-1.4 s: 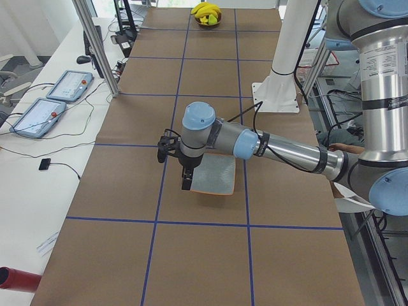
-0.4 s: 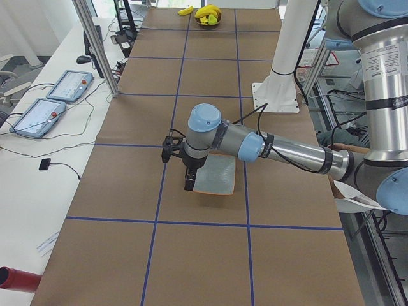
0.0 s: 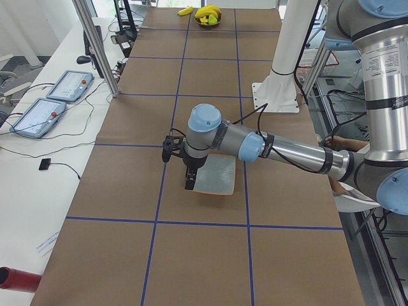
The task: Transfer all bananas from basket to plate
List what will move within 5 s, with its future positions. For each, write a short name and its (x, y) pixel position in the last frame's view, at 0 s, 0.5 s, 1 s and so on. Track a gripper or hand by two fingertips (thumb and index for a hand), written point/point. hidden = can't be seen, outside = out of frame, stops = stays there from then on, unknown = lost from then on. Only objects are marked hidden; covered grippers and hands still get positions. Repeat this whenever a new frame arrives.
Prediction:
straighter yellow banana: (186, 11) (186, 11) (186, 11) (186, 11) (186, 11) (186, 11) (190, 8) (194, 4) (198, 3) (201, 5) (203, 6)
robot's left gripper: (187, 188)/(190, 167) (189, 186)/(192, 165) (191, 184)/(193, 162) (192, 181)/(193, 160) (193, 180)/(193, 158) (193, 180)/(193, 158) (194, 179)/(194, 157) (197, 179)/(197, 157) (197, 177)/(198, 155) stops
robot's right gripper: (203, 0)/outside (204, 0)/outside (205, 3)/outside (203, 10)/(204, 4) (206, 15)/(206, 9) stops

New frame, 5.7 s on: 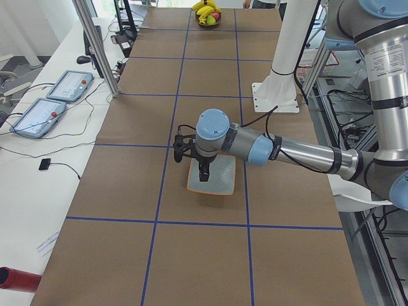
curved yellow banana: (203, 4) (198, 11) (192, 17) (191, 28) (196, 43) (199, 52) (202, 58) (203, 60) stops
human hand: (248, 6)/(245, 8) (257, 6)/(254, 8) (265, 6)/(263, 8) outside outside outside outside (332, 115)/(335, 120) outside outside outside
robot's left gripper: (201, 176)/(202, 155) (196, 170)/(197, 148) (179, 138)/(176, 117) (175, 104)/(170, 87) (181, 87)/(176, 71) (184, 77)/(180, 61) (183, 74)/(179, 57) (185, 71)/(181, 54) (190, 70)/(187, 54) (193, 69)/(189, 53) (193, 68)/(190, 57)
robot's right gripper: (208, 7)/(207, 4) (206, 5)/(205, 3) (197, 13)/(196, 11) (194, 28)/(192, 26) (200, 43)/(199, 41) (205, 55)/(203, 52) (205, 60)/(204, 58) stops

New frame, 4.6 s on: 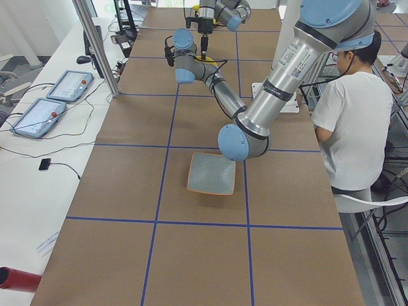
curved yellow banana: (203, 61) (203, 61) (203, 62) (204, 67) (200, 91) (194, 124) (194, 149) (202, 164) (207, 176) stops
robot's left gripper: (193, 69)/(190, 54) (193, 68)/(190, 57) (193, 66)/(191, 59) (194, 70)/(192, 63) (189, 91)/(187, 84) (185, 129)/(183, 122) (188, 157)/(186, 149) (193, 175)/(192, 167) (197, 180)/(196, 172) (199, 182)/(198, 174) (199, 186)/(197, 172)
robot's right gripper: (204, 61)/(203, 61) (204, 60)/(204, 61) (204, 59)/(204, 60) (205, 54)/(204, 56) (202, 51)/(202, 53) (198, 52)/(199, 52) (196, 54)/(198, 54) stops

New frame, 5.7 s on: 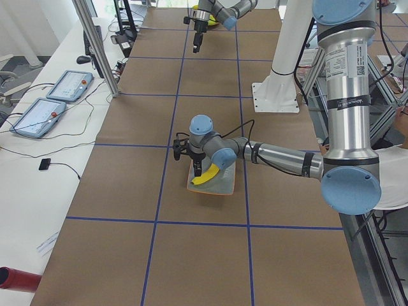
robot's left gripper: (196, 175)/(195, 159) (189, 160)/(188, 142) (188, 157)/(187, 139) (187, 157)/(187, 139) (187, 157)/(187, 139) (187, 156)/(186, 138) (187, 156)/(186, 138) (187, 156)/(186, 138) (187, 154)/(186, 137) stops
robot's right gripper: (196, 54)/(198, 53) (192, 39)/(195, 37) (191, 21)/(193, 17) (196, 11)/(198, 6) (200, 6)/(201, 1) (207, 4)/outside (213, 3)/outside (213, 4)/(208, 0) (215, 5)/(209, 2) stops

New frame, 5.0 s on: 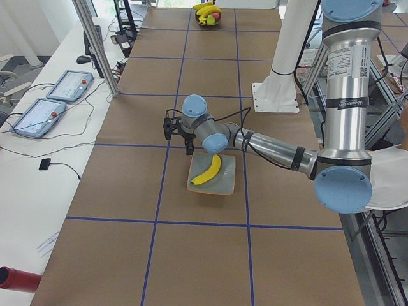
straighter yellow banana: (203, 6) (201, 5) (200, 4) hidden hidden hidden (190, 27) (197, 44) (201, 53) (203, 55) (205, 57)
robot's left gripper: (187, 152)/(186, 134) (188, 151)/(186, 133) (188, 151)/(186, 133) (188, 150)/(186, 132) (184, 142)/(182, 124) (173, 124)/(169, 107) (171, 104)/(168, 87) (179, 89)/(176, 72) (185, 81)/(183, 64) (190, 75)/(188, 59) (195, 69)/(192, 54)
robot's right gripper: (216, 7)/(210, 4) (215, 7)/(211, 5) (212, 5)/(209, 4) outside (202, 0)/outside (199, 11)/(197, 11) (202, 31)/(199, 32) (210, 46)/(207, 47) (216, 57)/(212, 57) (215, 61)/(211, 61) (215, 61)/(211, 62)

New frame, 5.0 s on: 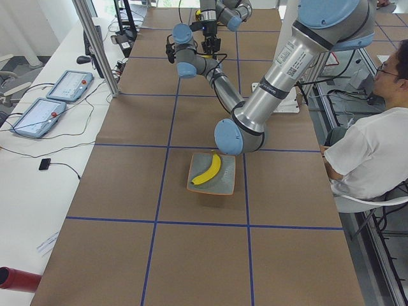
straighter yellow banana: (205, 57) (205, 57) (205, 58) (205, 59) (204, 67) (201, 87) (198, 107) (199, 128) (202, 140) (205, 150) (207, 160)
robot's left gripper: (194, 70)/(192, 54) (195, 69)/(193, 55) (194, 67)/(193, 57) (194, 66)/(193, 58) (194, 68)/(193, 61) (189, 80)/(188, 73) (186, 114)/(184, 106) (189, 138)/(186, 130) (189, 153)/(185, 146) (194, 166)/(190, 158) (195, 169)/(192, 161)
robot's right gripper: (215, 61)/(211, 62) (216, 61)/(211, 62) (217, 61)/(212, 61) (216, 61)/(212, 62) (216, 55)/(208, 58) (211, 46)/(204, 48) (208, 43)/(203, 44) (206, 40)/(202, 40) (205, 38)/(203, 38) stops

